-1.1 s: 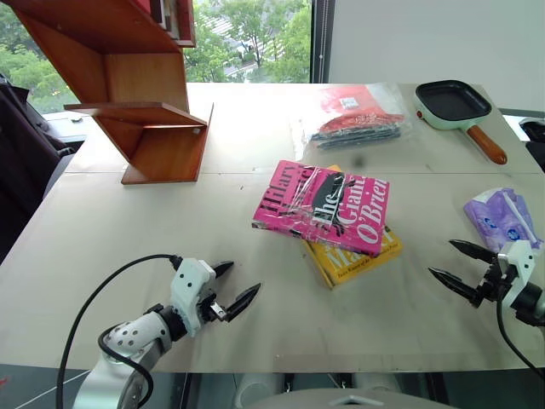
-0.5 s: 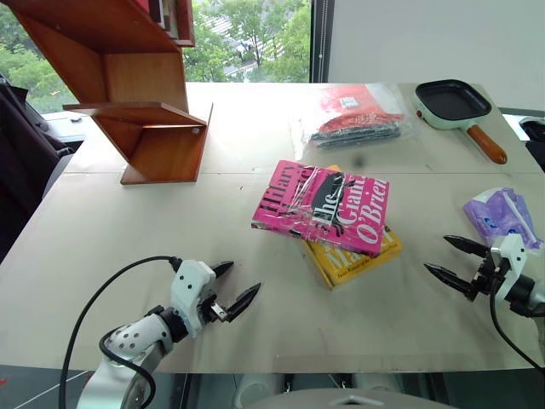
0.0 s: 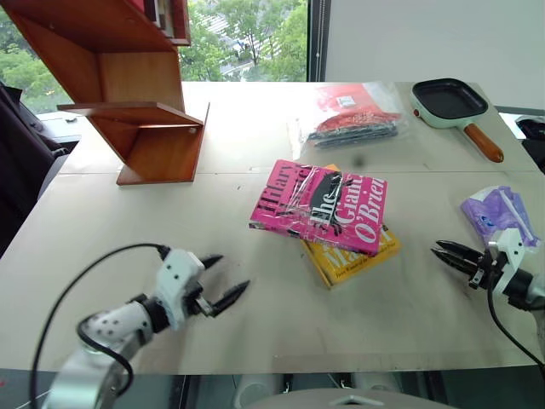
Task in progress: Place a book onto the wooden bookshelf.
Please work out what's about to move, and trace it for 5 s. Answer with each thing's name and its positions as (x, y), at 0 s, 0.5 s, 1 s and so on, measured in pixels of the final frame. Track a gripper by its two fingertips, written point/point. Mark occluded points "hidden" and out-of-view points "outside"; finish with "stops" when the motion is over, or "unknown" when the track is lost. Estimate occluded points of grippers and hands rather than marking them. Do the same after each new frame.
pink hardcover book: (324, 205) (318, 204) (315, 208) (309, 213) (302, 218) (304, 218) (306, 218) (311, 219) (316, 220) (316, 219) (312, 193)
left gripper: (224, 256)/(250, 280) (210, 227)/(230, 266) (202, 222)/(220, 264) (197, 227)/(216, 268) (192, 233)/(211, 271) (221, 243)/(229, 266) (256, 250)/(253, 258) (273, 237)/(269, 246) (290, 225)/(284, 235) (303, 225)/(298, 234) (308, 207)/(304, 214)
right gripper: (430, 249)/(435, 241) (405, 184)/(408, 180) (382, 177)/(384, 172) (375, 196)/(377, 189) (369, 216)/(370, 207) (401, 228)/(400, 206) (437, 247)/(436, 209) (453, 282)/(460, 233) (468, 318)/(483, 257) (462, 311)/(478, 251) (460, 292)/(475, 232)

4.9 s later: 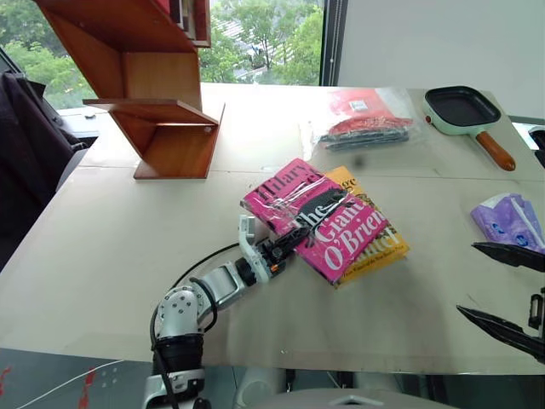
pink hardcover book: (316, 218) (295, 90) (203, 54) (131, 52) (122, 57) (122, 63) (125, 73) (127, 78) (130, 77) (126, 77) (119, 79)
left gripper: (311, 228)/(307, 234) (295, 127)/(292, 131) (184, 59)/(184, 74) (108, 47)/(110, 69) (100, 51)/(102, 73) (105, 51)/(108, 77) (97, 48)/(114, 94) (128, 51)/(166, 84) (239, 84)/(249, 89) (251, 90)/(262, 91) (240, 89)/(261, 93)
right gripper: (456, 306)/(471, 245) (480, 236)/(492, 180) (462, 179)/(471, 135) (448, 164)/(451, 124) (440, 168)/(444, 128) (436, 173)/(442, 132) (438, 175)/(445, 134) (438, 175)/(446, 134) (443, 178)/(452, 138) (442, 182)/(452, 143) (440, 183)/(451, 144)

